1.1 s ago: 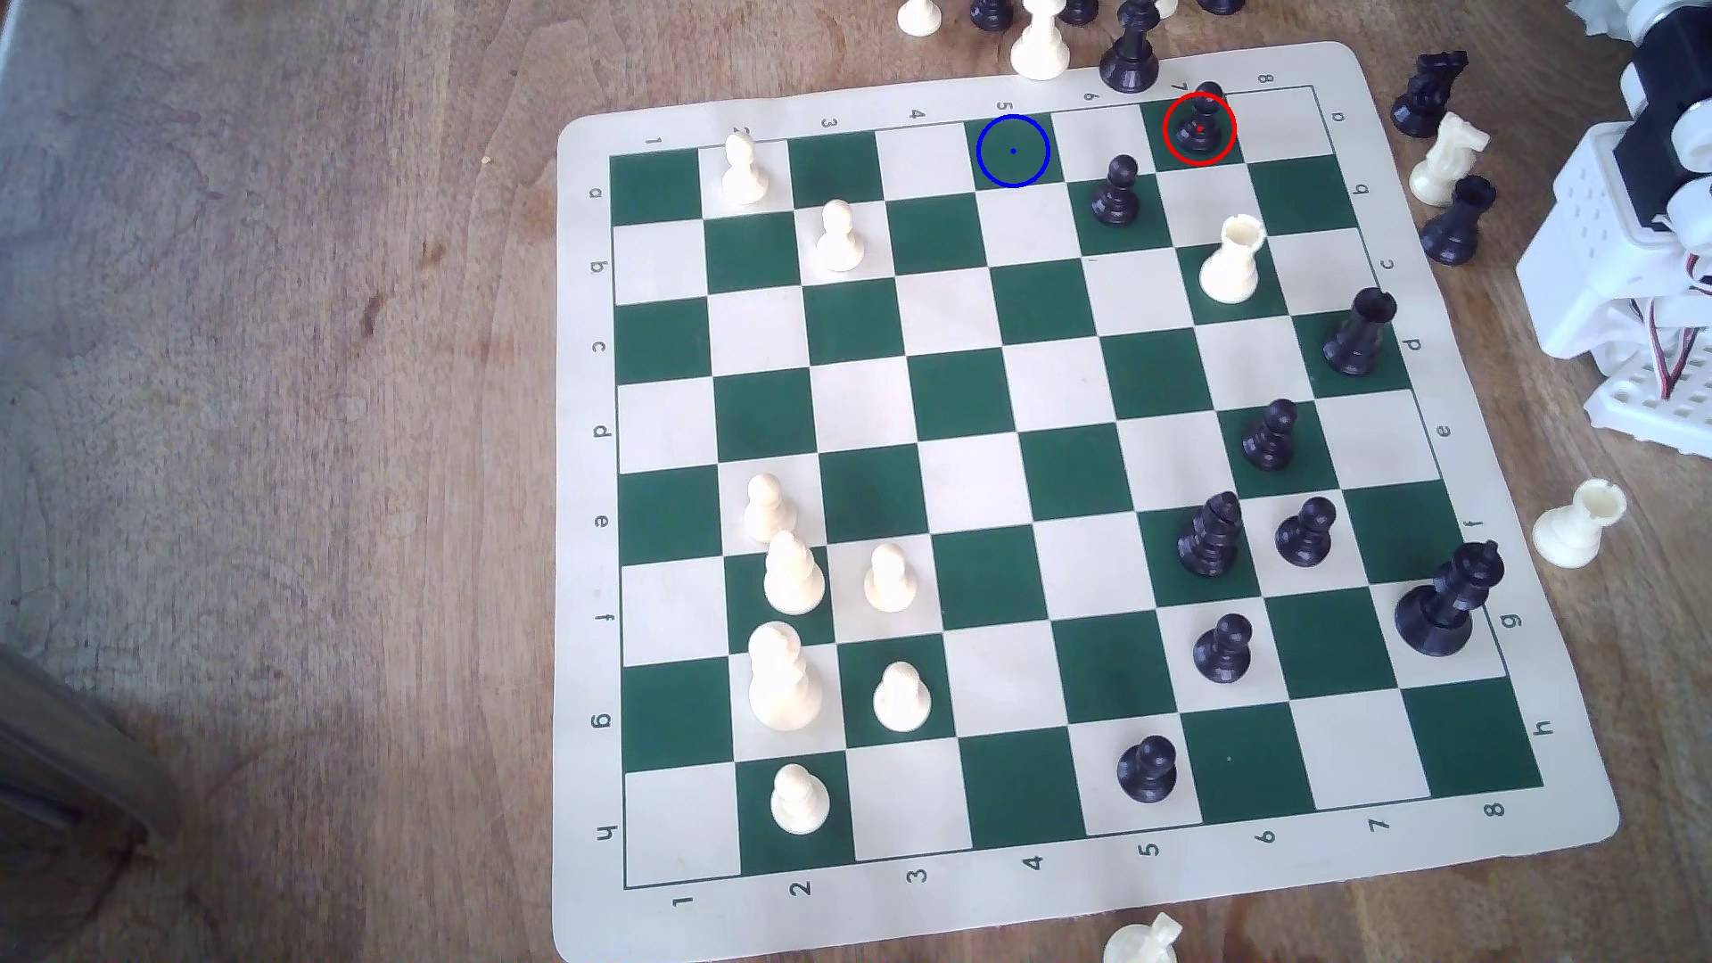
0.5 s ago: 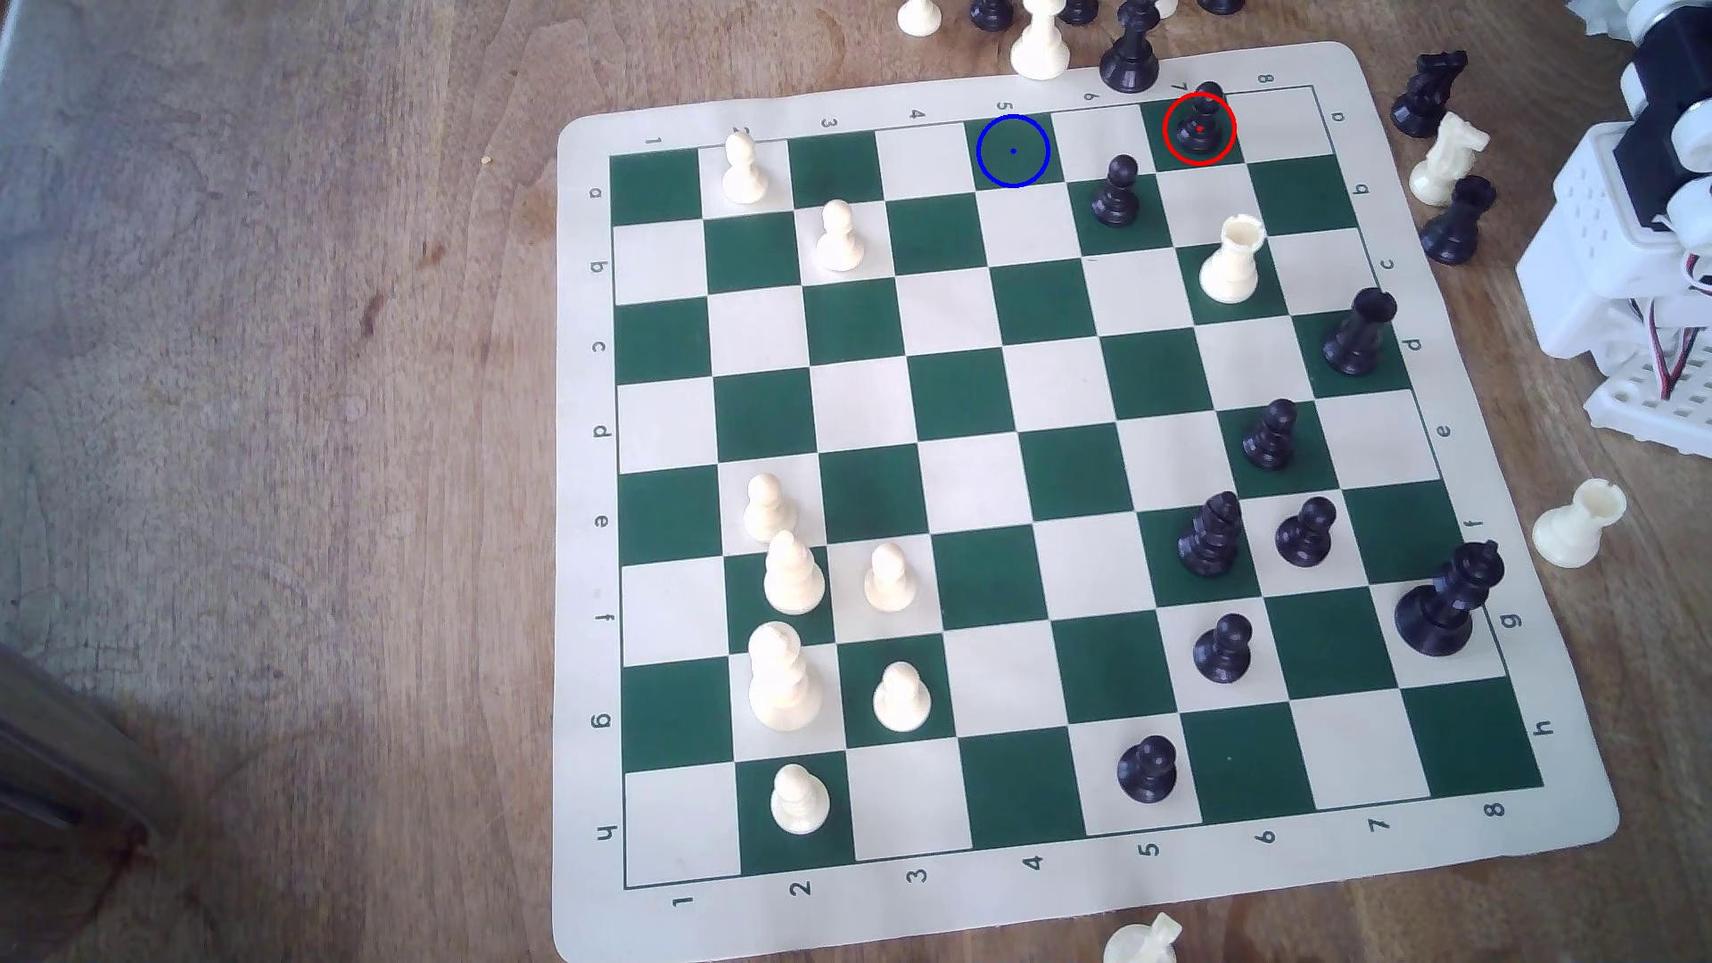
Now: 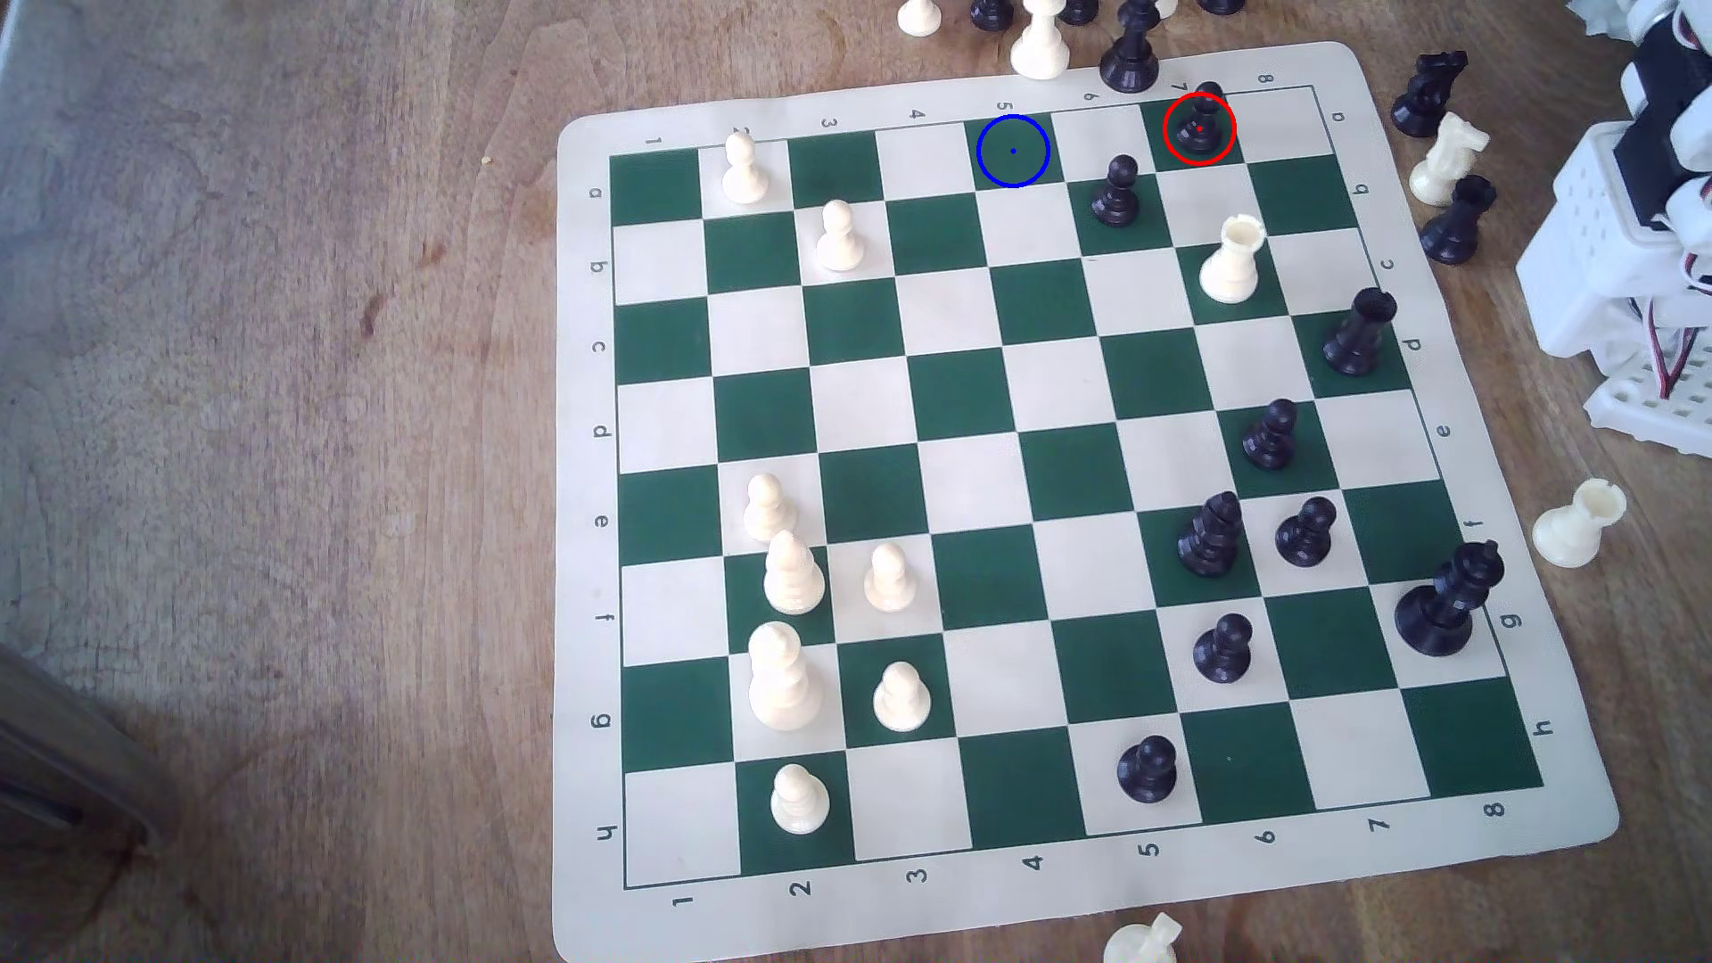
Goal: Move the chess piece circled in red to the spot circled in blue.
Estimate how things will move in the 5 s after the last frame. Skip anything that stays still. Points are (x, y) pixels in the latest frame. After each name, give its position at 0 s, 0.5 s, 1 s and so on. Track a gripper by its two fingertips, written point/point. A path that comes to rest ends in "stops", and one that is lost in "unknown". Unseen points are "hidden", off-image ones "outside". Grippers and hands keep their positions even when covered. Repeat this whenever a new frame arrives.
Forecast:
black pawn: (1201, 120) (1201, 120) (1201, 120) (1201, 120) (1201, 120) (1201, 120) (1201, 120) (1203, 118) (1181, 111) (1069, 100) (1024, 127)
gripper: outside outside (1265, 106)/(1276, 84) (1216, 96)/(1230, 72) (1181, 95)/(1198, 67) (1184, 105)/(1197, 84) (1181, 127)/(1194, 105) (1182, 129)/(1188, 118) (1182, 107)/(1188, 96) (1041, 122)/(1044, 110) (1005, 133)/(1008, 120)

